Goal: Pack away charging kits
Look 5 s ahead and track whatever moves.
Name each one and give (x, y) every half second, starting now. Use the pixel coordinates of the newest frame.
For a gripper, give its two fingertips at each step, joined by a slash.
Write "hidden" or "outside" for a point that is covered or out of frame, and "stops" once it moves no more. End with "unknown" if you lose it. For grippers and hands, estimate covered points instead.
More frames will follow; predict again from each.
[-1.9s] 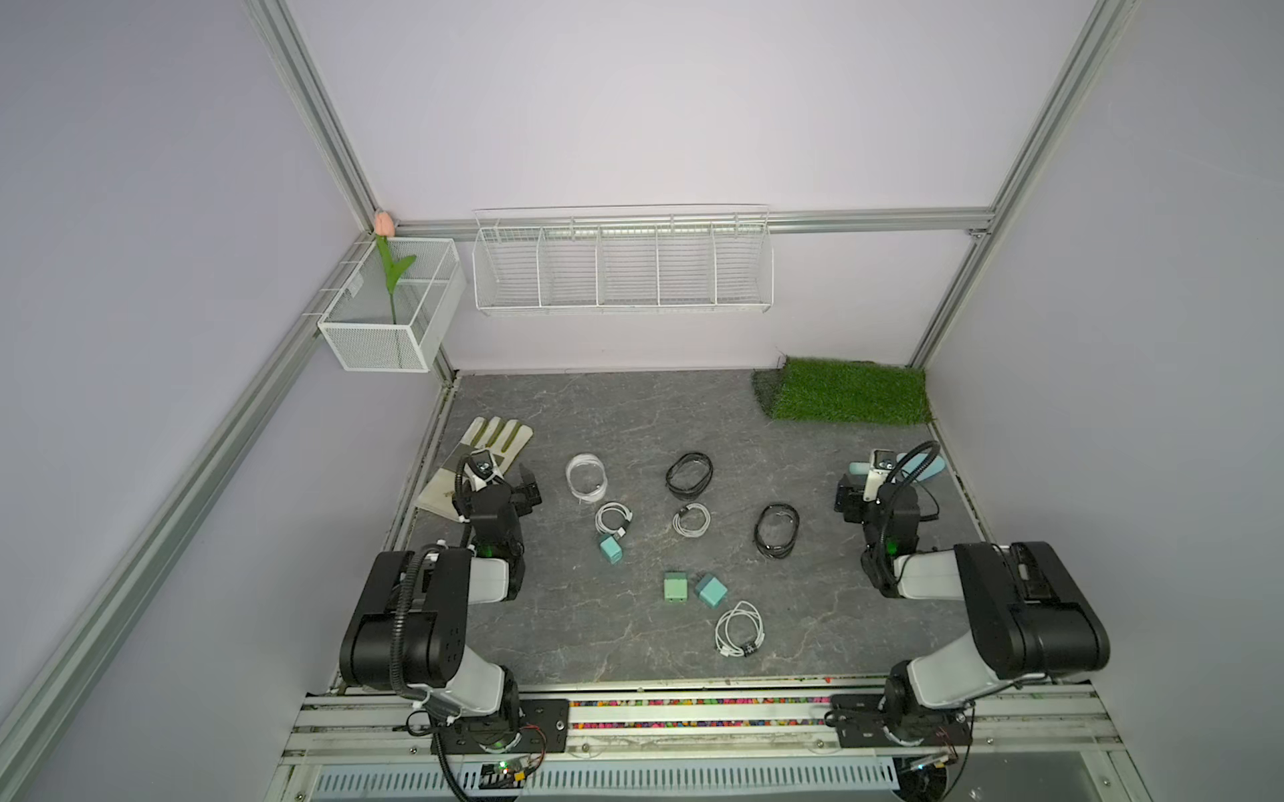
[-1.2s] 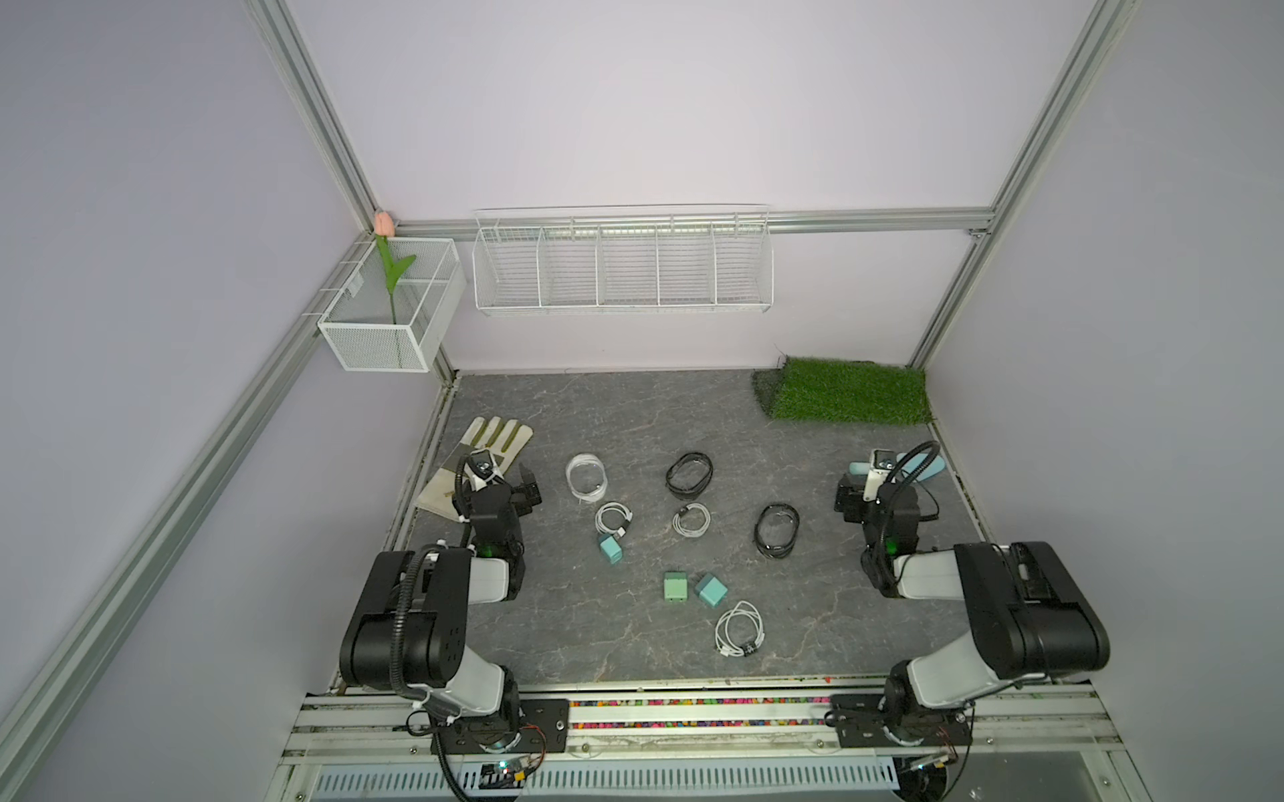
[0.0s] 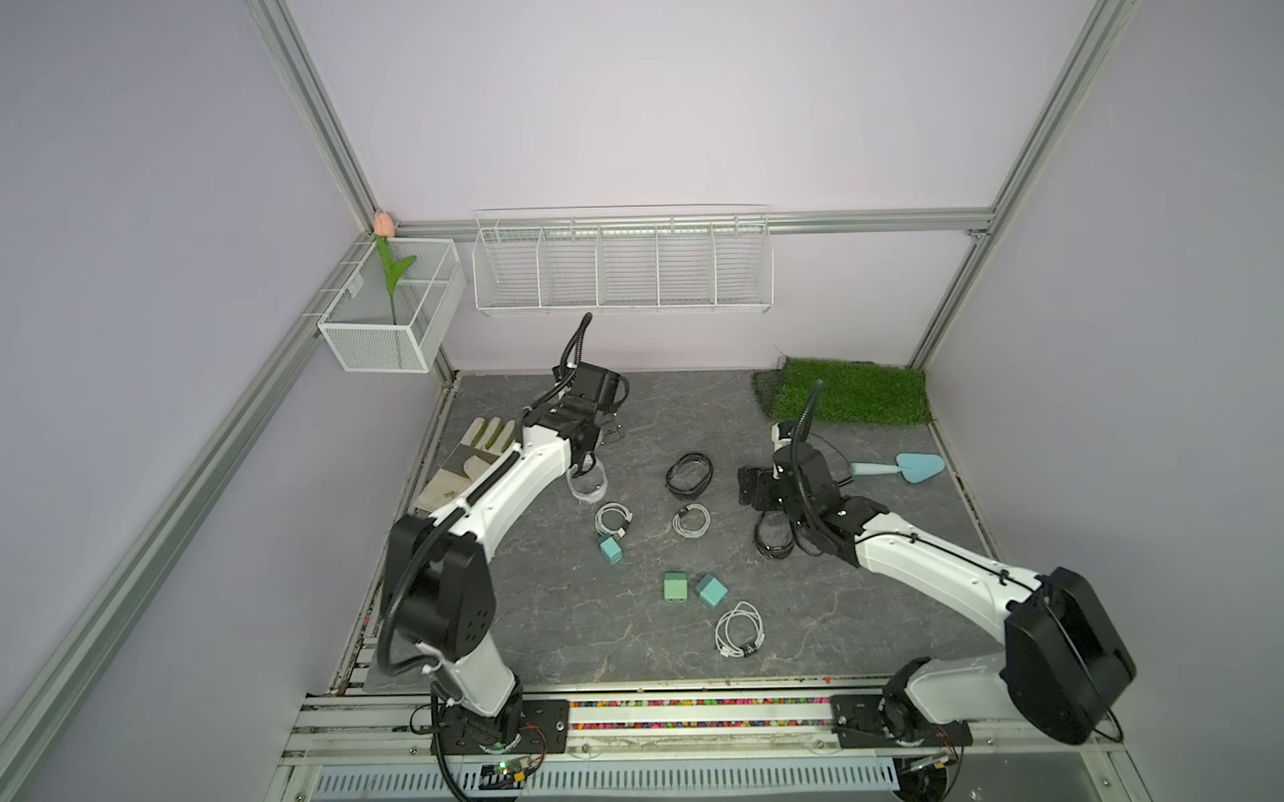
clear pouch with white zipper: (586, 477) (586, 477) (586, 481) (588, 485) (576, 491) (554, 499) (551, 501) (550, 501) (571, 495) (611, 496) (629, 495)
coiled white cable: (614, 519) (614, 519) (614, 519) (614, 519) (614, 519) (614, 519) (614, 519) (611, 519) (640, 519) (646, 506) (647, 501)
robot's left gripper: (565, 437)/(606, 422) (566, 467)/(601, 463) (572, 477)/(603, 473) (589, 476)/(591, 476) (586, 477)/(588, 476) (552, 480)/(554, 480) (540, 492)/(542, 491) (541, 489)/(543, 489) (556, 486)/(559, 486) (603, 490)/(605, 489) (623, 487)/(625, 486)
robot's right gripper: (740, 471)/(783, 472) (714, 475)/(757, 472) (694, 485)/(738, 479) (679, 489)/(724, 489) (633, 494)/(665, 497) (616, 517)/(644, 519) (616, 518)/(637, 520) (621, 518)/(629, 518) (655, 517)/(658, 517) (658, 492)/(661, 492) (649, 493)/(652, 492)

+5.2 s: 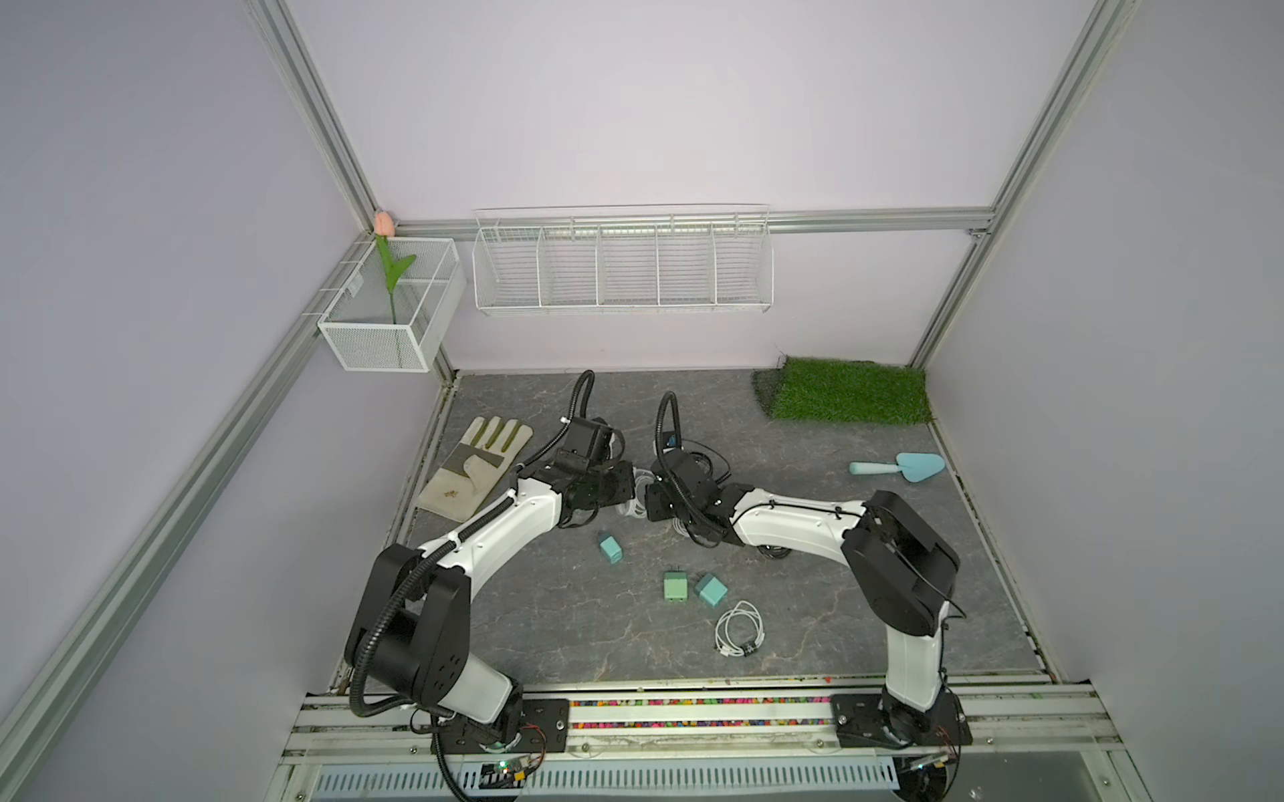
clear pouch with white zipper: (634, 493) (642, 505) (638, 507) (645, 509) (644, 509) (638, 508) (625, 503) (608, 496) (594, 497) stops
coiled white cable: (648, 499) (644, 504) (640, 509) (646, 511) (645, 511) (640, 511) (627, 507) (610, 498) (596, 500) stops
robot's left gripper: (628, 487)/(630, 487) (634, 499)/(636, 499) (639, 502)/(640, 501) (643, 507)/(645, 507) (644, 512)/(646, 512) (631, 509)/(632, 508) (617, 491)/(619, 491) (603, 487)/(605, 486) (591, 488)/(593, 488) stops
robot's right gripper: (652, 489)/(654, 488) (658, 490)/(661, 490) (650, 501)/(652, 501) (655, 499)/(659, 499) (659, 500)/(670, 500) (647, 498)/(663, 498) (642, 490)/(666, 490) (601, 523)/(635, 516) (594, 543)/(621, 534) stops

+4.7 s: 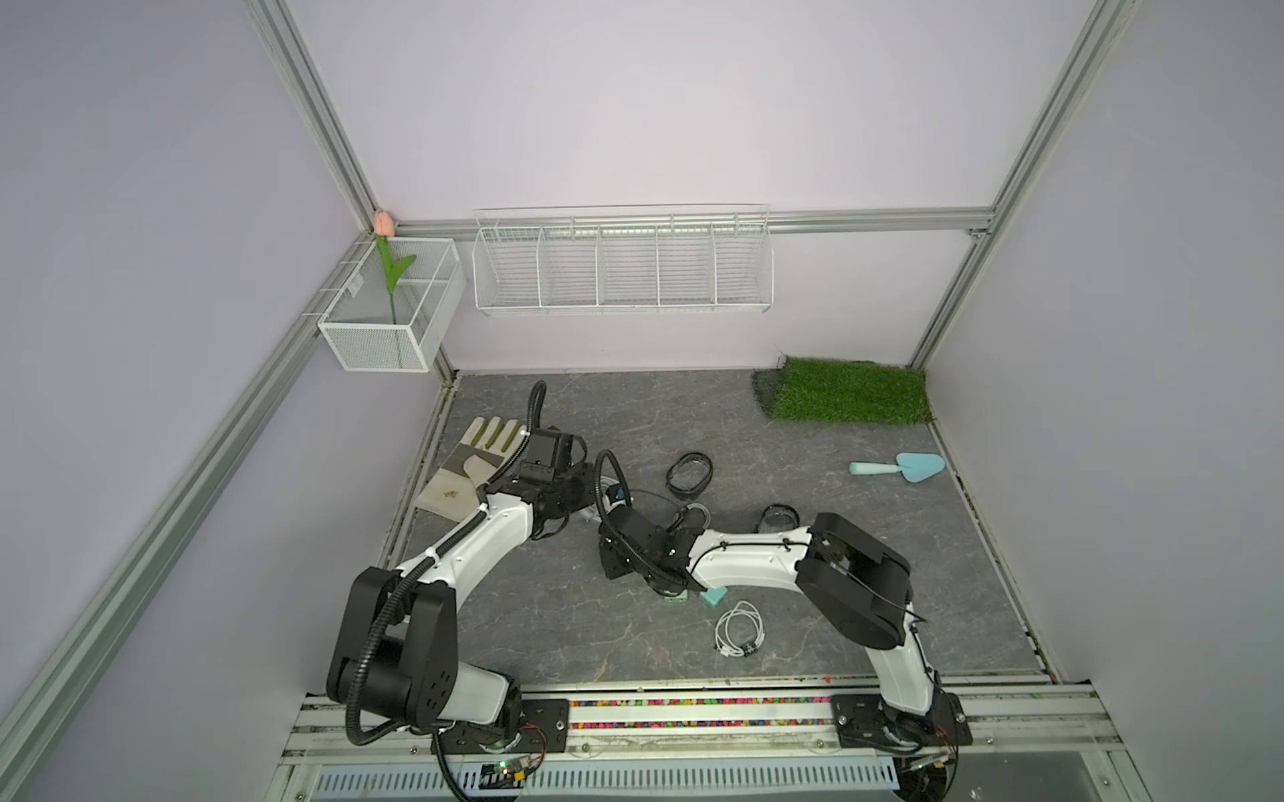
clear pouch with white zipper: (592, 497) (596, 499) (605, 510) stops
teal charger block: hidden hidden (642, 527) (626, 517) (616, 511) (614, 513) stops
robot's right gripper: (600, 547)/(617, 541) (606, 547)/(618, 543) (638, 527)/(650, 527) (618, 501)/(628, 502) (606, 504)/(616, 506) (605, 509)/(622, 512) (610, 503)/(638, 505) (602, 504)/(612, 504) (611, 510)/(615, 510) (621, 516)/(623, 516) (624, 520)/(632, 520)

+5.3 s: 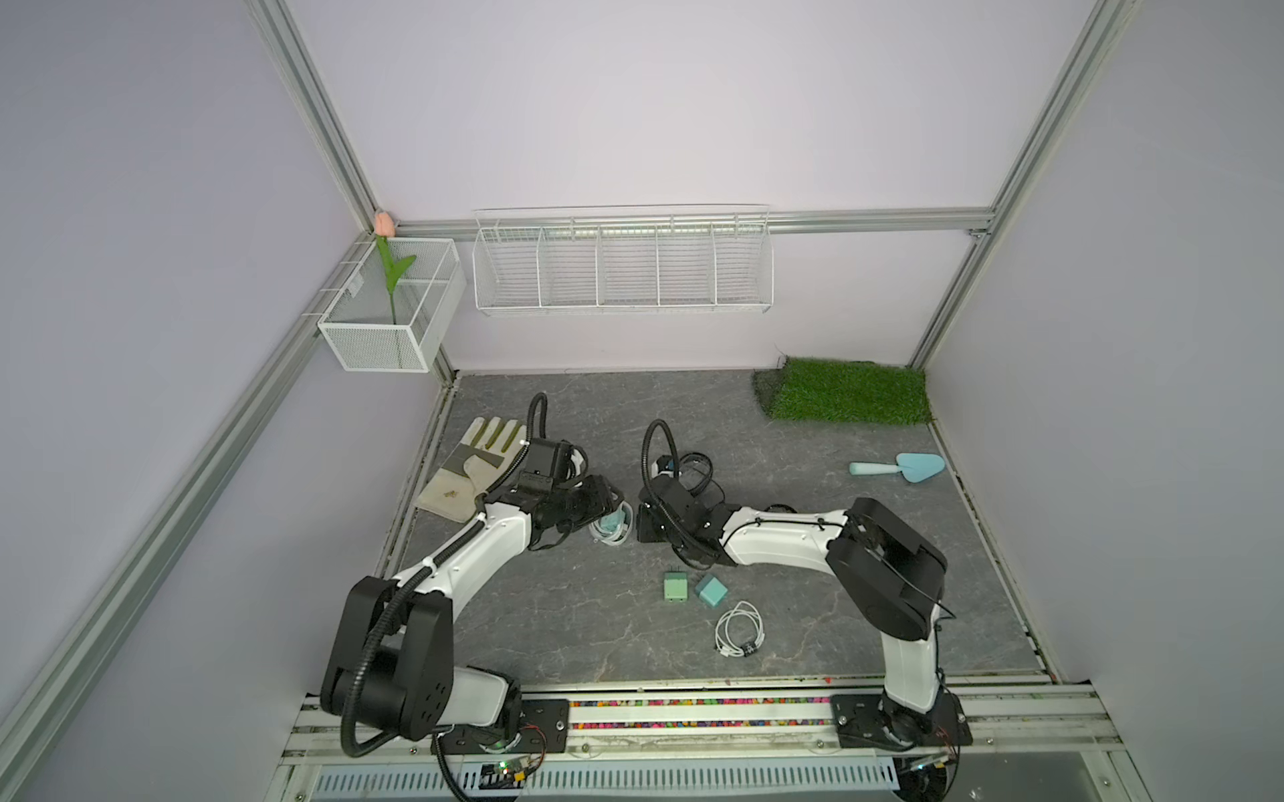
robot's left gripper: (598, 510)/(621, 498) (551, 517)/(581, 498) (572, 528)/(596, 514) (590, 520)/(613, 508) (568, 509)/(604, 486) (568, 519)/(600, 498) (570, 519)/(601, 499) stops
robot's right gripper: (639, 514)/(649, 514) (627, 510)/(658, 512) (615, 505)/(642, 510) (617, 506)/(642, 513) (619, 506)/(642, 514) (612, 504)/(630, 510) (616, 499)/(617, 500) (621, 506)/(643, 512) (606, 504)/(633, 512) (602, 506)/(630, 515) (597, 514)/(615, 520)

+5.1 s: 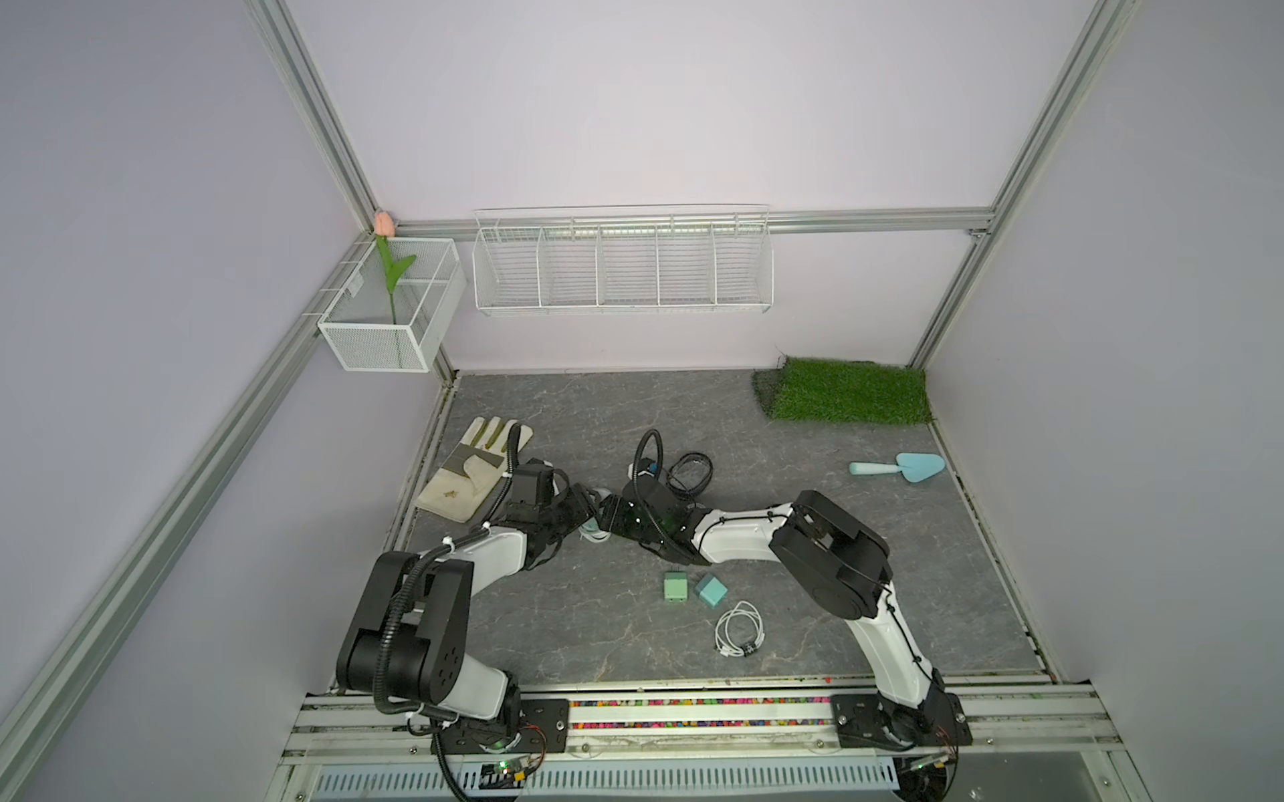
clear pouch with white zipper: (596, 515) (592, 509) (596, 511) (594, 509) (597, 507) (603, 501) (605, 497) (608, 495) (616, 475) (615, 468) (620, 461)
coiled white cable: (596, 517) (592, 511) (596, 513) (594, 511) (597, 509) (603, 503) (605, 498) (608, 495) (616, 475) (615, 468) (618, 461)
teal charger block: (594, 521) (590, 517) (594, 517) (594, 515) (596, 512) (601, 505) (603, 500) (606, 497) (612, 477) (608, 469) (610, 461)
robot's left gripper: (577, 516)/(600, 500) (577, 506)/(598, 490) (565, 514)/(597, 493) (561, 524)/(594, 502) (575, 509)/(603, 491) (587, 505)/(612, 491) (594, 499)/(613, 489) (602, 494)/(612, 489) (610, 470)/(620, 467) (610, 459)/(618, 458) (617, 455)/(624, 454)
robot's right gripper: (593, 512)/(613, 518) (593, 507)/(603, 511) (605, 516)/(609, 518) (603, 516)/(610, 518) (607, 511)/(612, 513) (615, 505)/(619, 506) (614, 504)/(618, 505) (608, 500)/(623, 503) (627, 489)/(653, 489) (631, 473)/(639, 470) (624, 460)/(625, 459)

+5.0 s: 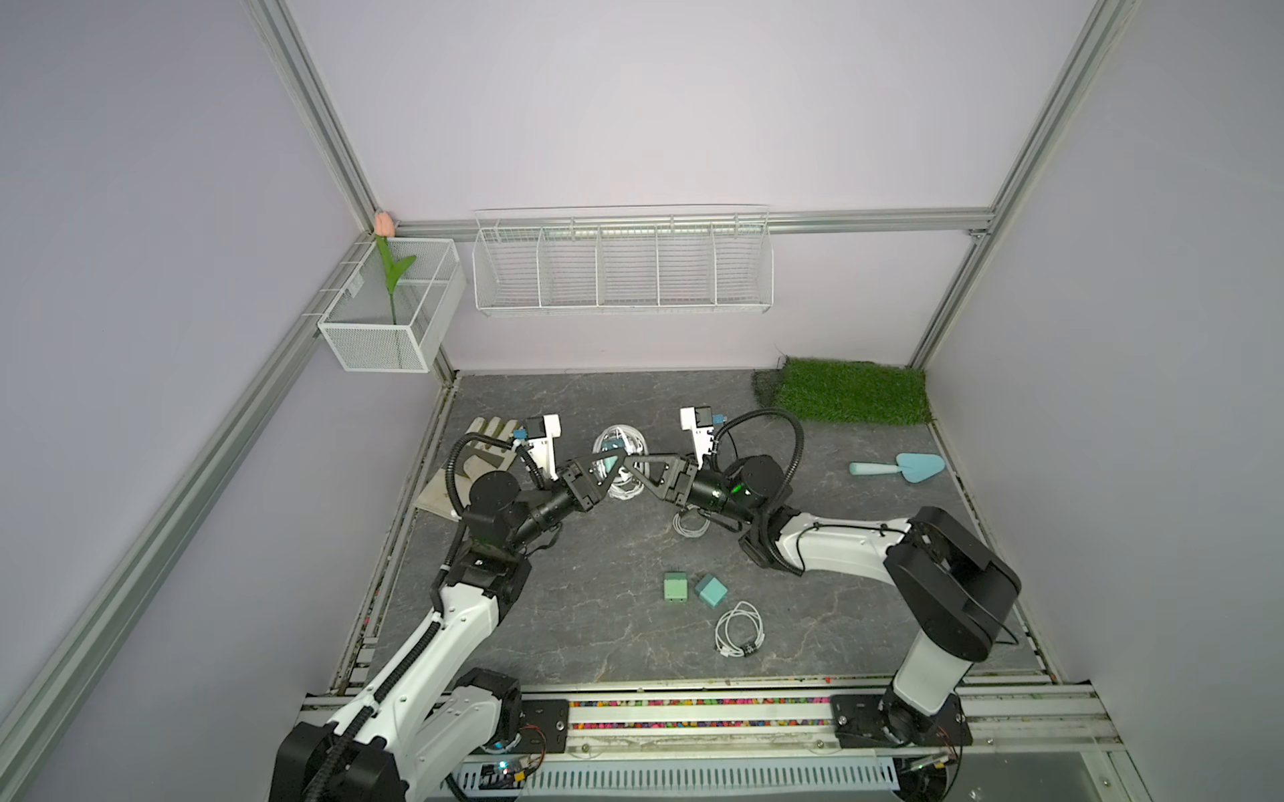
clear pouch with white zipper: (620, 461) (621, 462) (622, 463) (619, 466) (616, 469) (622, 469) (616, 463) (610, 457) (588, 449) (592, 451) (600, 453)
coiled white cable: (618, 461) (619, 461) (620, 461) (617, 464) (614, 467) (620, 467) (614, 462) (608, 457) (586, 449) (590, 451) (598, 453)
teal charger block: (610, 461) (612, 462) (614, 463) (611, 469) (608, 475) (614, 471) (607, 466) (600, 461) (578, 453) (582, 455) (592, 459)
robot's left gripper: (617, 455)/(624, 454) (614, 461)/(628, 459) (614, 461)/(624, 462) (616, 460)/(623, 461) (616, 462)/(627, 464) (614, 463)/(626, 465) (614, 462)/(621, 464) (601, 453)/(608, 453) (579, 447)/(583, 444) (583, 448)/(587, 446) (594, 450)/(599, 450)
robot's right gripper: (624, 460)/(625, 459) (624, 464)/(626, 463) (630, 461)/(632, 459) (624, 460)/(625, 459) (624, 466)/(625, 465) (629, 466)/(631, 465) (629, 465)/(632, 462) (650, 481)/(668, 464) (596, 533)/(613, 512) (586, 522)/(598, 506) (592, 511)/(605, 496)

